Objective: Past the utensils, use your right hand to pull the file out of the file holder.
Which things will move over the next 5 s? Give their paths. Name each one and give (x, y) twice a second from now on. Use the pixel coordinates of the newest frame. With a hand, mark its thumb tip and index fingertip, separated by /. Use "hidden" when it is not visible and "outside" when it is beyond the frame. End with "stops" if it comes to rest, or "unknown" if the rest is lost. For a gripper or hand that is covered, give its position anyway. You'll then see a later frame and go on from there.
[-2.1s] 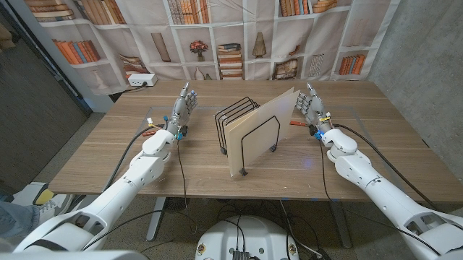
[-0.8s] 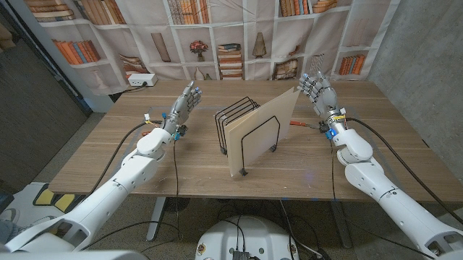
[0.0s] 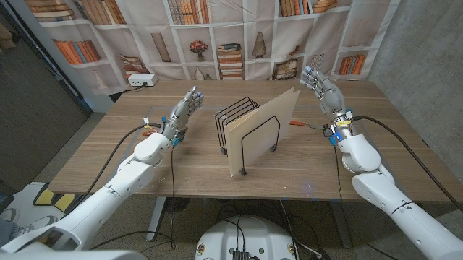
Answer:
left robot hand: (195, 87)/(201, 93) (194, 89)/(200, 95) (196, 90)/(201, 96) (198, 91)/(201, 96) (199, 92)/(202, 97) (199, 93)/(203, 99) (199, 94)/(204, 101) (199, 95)/(204, 102) (199, 96)/(204, 104) (199, 97)/(205, 104) (201, 99)/(207, 106)
right robot hand: (317, 74)/(307, 68) (313, 74)/(308, 63) (305, 84)/(305, 62) (298, 93)/(298, 63) (292, 99)/(287, 67) (287, 102)/(276, 73) (281, 105)/(267, 79) (275, 108)/(258, 85) (272, 110)/(252, 91) (272, 112)/(251, 97) (272, 115)/(252, 102)

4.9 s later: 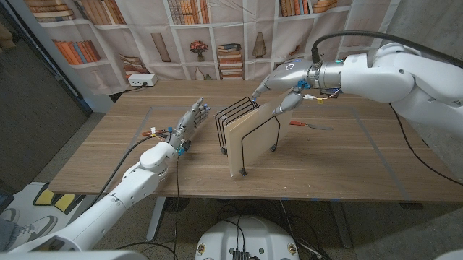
beige file folder: (262, 131) (262, 131) (262, 131) (262, 131) (262, 132) (263, 132) (264, 128) (266, 121) (271, 107) (275, 90) (276, 78)
right robot hand: (273, 114)/(252, 101) (271, 116)/(251, 105) (270, 116)/(252, 108) (268, 116)/(254, 110) (265, 116)/(256, 112) (265, 114)/(257, 112) (266, 111)/(259, 108) (269, 105)/(262, 101) (275, 89)/(268, 84) (282, 70)/(274, 63) (286, 57)/(279, 47)

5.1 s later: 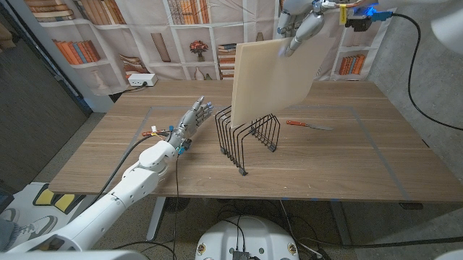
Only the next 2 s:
beige file folder: (276, 76) (278, 60) (280, 49) stops
right robot hand: (287, 55)/(280, 45) (291, 39)/(284, 28) (294, 28)/(288, 17) (294, 25)/(288, 15) (292, 25)/(286, 15)

